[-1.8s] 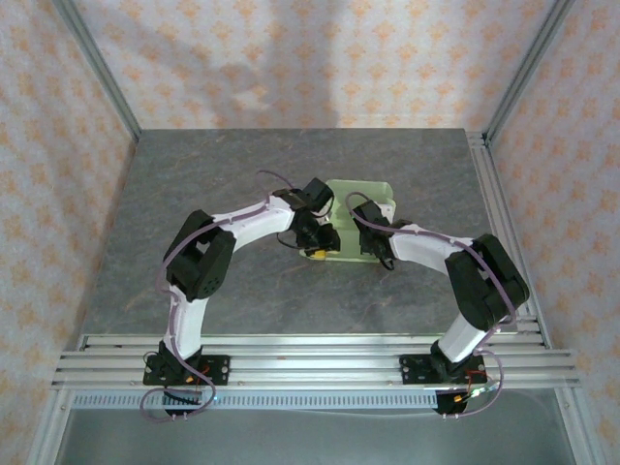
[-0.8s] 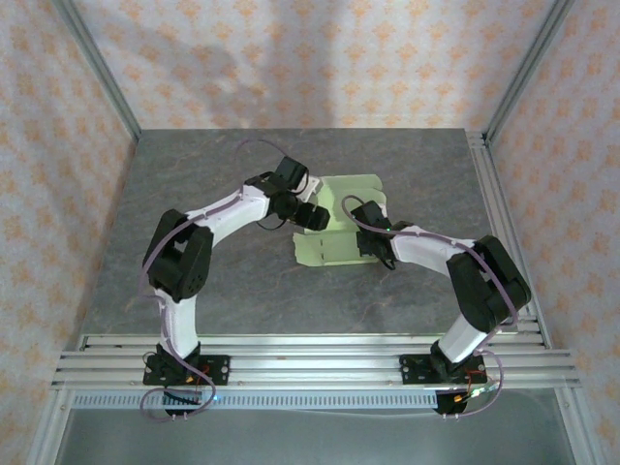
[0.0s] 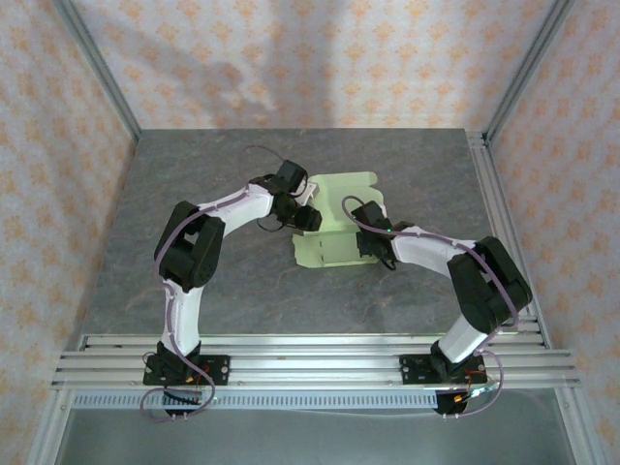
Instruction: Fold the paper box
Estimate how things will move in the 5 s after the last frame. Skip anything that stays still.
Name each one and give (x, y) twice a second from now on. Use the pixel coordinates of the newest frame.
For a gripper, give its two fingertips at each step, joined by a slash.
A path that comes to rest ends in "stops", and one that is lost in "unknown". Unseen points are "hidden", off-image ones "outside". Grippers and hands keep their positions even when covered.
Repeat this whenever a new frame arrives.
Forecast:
light green paper box: (343, 219) (343, 219) (344, 218) (344, 217) (345, 217) (344, 210) (349, 207) stops
robot's left gripper: (305, 223)/(317, 226) (309, 237)/(321, 237) (321, 238)/(332, 235) (325, 234)/(336, 228) (287, 219)/(309, 212) (246, 245)/(266, 231) (274, 239)/(291, 227) (291, 236)/(306, 227) (310, 239)/(322, 232) (321, 233)/(328, 228) (324, 236)/(330, 233)
robot's right gripper: (372, 242)/(375, 241) (372, 242)/(375, 241) (372, 241)/(374, 241) (372, 241)/(374, 241) (372, 241)/(374, 240) (375, 231)/(376, 231) (376, 224)/(376, 224) (381, 230)/(381, 230) stops

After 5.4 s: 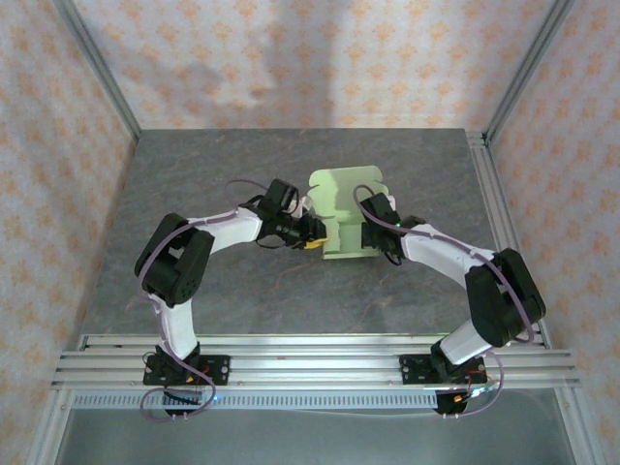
light green paper box: (349, 209) (345, 213) (344, 214) (343, 216) (343, 217) (340, 216) (331, 214) stops
robot's left gripper: (323, 241)/(328, 238) (321, 247)/(326, 245) (318, 248)/(323, 246) (315, 248)/(319, 247) (317, 248)/(321, 248) (312, 245)/(312, 245) (300, 240)/(300, 240) (296, 242)/(301, 243) (298, 247)/(299, 247) (288, 245)/(301, 247) (283, 235)/(305, 235)
robot's right gripper: (377, 233)/(377, 233) (376, 235)/(376, 235) (373, 236)/(373, 236) (370, 238)/(370, 238) (370, 240)/(371, 240) (366, 239)/(366, 239) (358, 239)/(358, 239) stops

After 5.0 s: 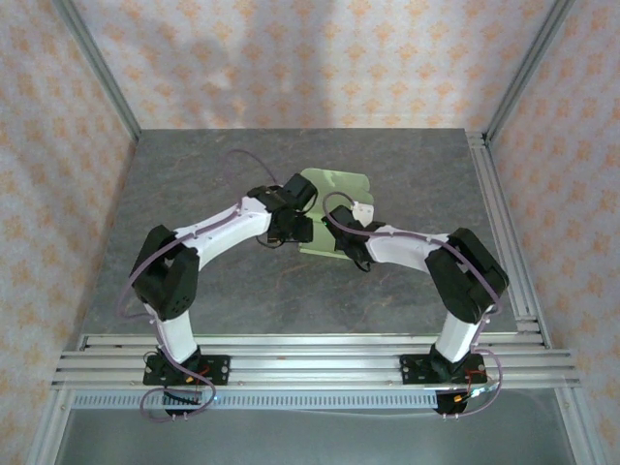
robot's left gripper: (283, 235)/(304, 235) (261, 236)/(286, 230) (264, 238)/(289, 233) (265, 238)/(290, 233) (266, 238)/(291, 233) (266, 238)/(291, 233) (266, 238)/(291, 233) (275, 228)/(302, 225) (290, 171)/(316, 180) (311, 175)/(323, 188) (309, 190)/(316, 199)
robot's right gripper: (356, 238)/(356, 238) (359, 237)/(359, 237) (357, 236)/(366, 236) (358, 240)/(365, 240) (364, 242)/(365, 242) (366, 240)/(367, 240) (356, 235)/(368, 234) (359, 229)/(377, 229) (365, 222)/(389, 220) (368, 227)/(391, 224) (369, 226)/(393, 224)

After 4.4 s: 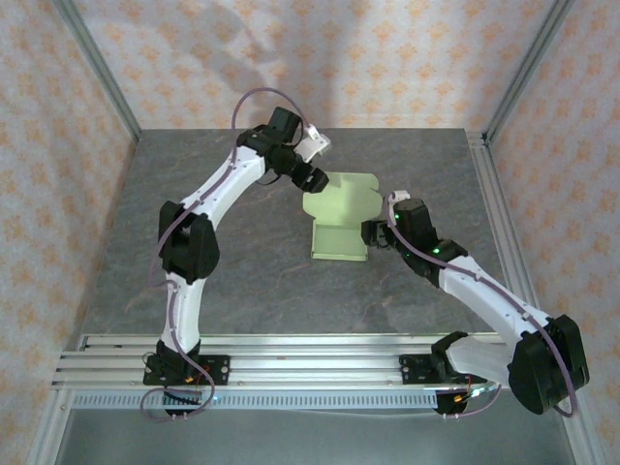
light green paper box: (341, 214) (341, 214) (341, 213) (342, 214) (342, 214) (343, 216) (343, 216) (342, 214) (338, 217) (336, 222) (337, 226)
robot's left gripper: (310, 171)/(324, 183) (310, 188)/(316, 196) (308, 188)/(316, 198) (306, 185)/(315, 196) (309, 189)/(313, 196) (309, 193)/(311, 196) (308, 194)/(310, 198) (309, 197)/(311, 199) (310, 199)/(310, 199) (306, 204)/(306, 204) (306, 204)/(307, 204)
robot's right gripper: (367, 225)/(391, 223) (369, 226)/(393, 224) (369, 226)/(393, 224) (369, 227)/(392, 224) (369, 227)/(392, 225) (369, 228)/(392, 225) (369, 228)/(392, 225) (369, 228)/(392, 225) (369, 227)/(392, 225) (373, 221)/(397, 217) (375, 216)/(398, 207)

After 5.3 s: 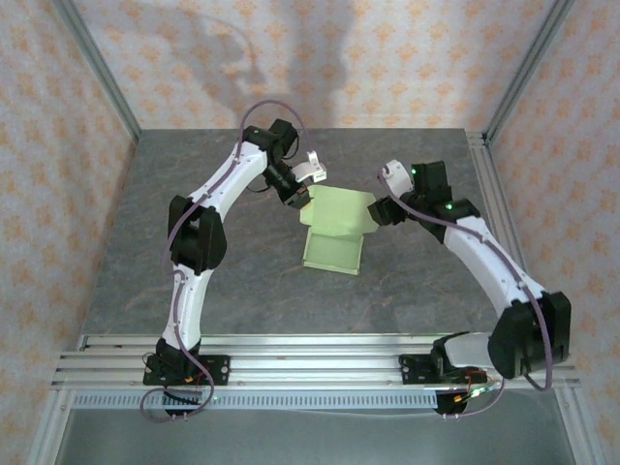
light green paper box: (337, 228) (337, 228) (337, 227) (339, 226) (344, 220) (350, 214) (354, 216) (357, 220) (359, 223) (362, 225) (365, 226)
robot's left gripper: (307, 206)/(307, 206) (307, 206)/(307, 206) (307, 206)/(308, 206) (308, 205)/(308, 205) (314, 197)/(314, 197) (321, 194)/(322, 194) (328, 194)/(328, 194) (334, 198)/(334, 198) (336, 200)/(336, 200) stops
robot's right gripper: (373, 207)/(392, 194) (370, 214)/(376, 208) (371, 219)/(376, 214) (373, 216)/(373, 216) (379, 212)/(379, 212) (382, 208)/(383, 208) (385, 209)/(385, 209) (389, 213)/(390, 213) (390, 219)/(390, 219) stops

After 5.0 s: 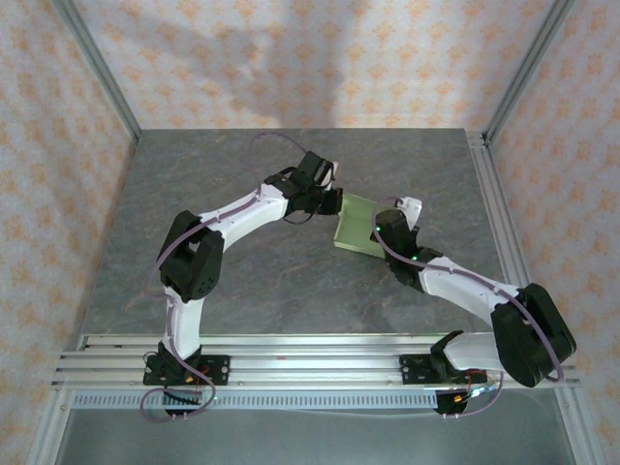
light green paper box: (365, 226) (362, 228) (361, 230) (361, 227) (357, 225) (353, 223) (350, 224) (349, 235) (347, 237) (344, 230) (341, 224)
robot's left gripper: (337, 204)/(338, 204) (338, 204)/(338, 204) (338, 206)/(338, 206) (337, 210)/(337, 210) (331, 211)/(331, 211) (326, 211)/(326, 211) (323, 213)/(323, 213) (322, 222)/(322, 222) (322, 224)/(322, 224) (319, 226)/(320, 226) (313, 230)/(320, 232)
robot's right gripper: (392, 218)/(392, 218) (392, 221)/(392, 221) (390, 225)/(390, 225) (389, 228)/(389, 228) (382, 223)/(393, 226) (378, 220)/(406, 223) (382, 212)/(409, 217) (380, 204)/(406, 214) (378, 214)/(401, 226) (376, 221)/(395, 232) (372, 229)/(392, 239)

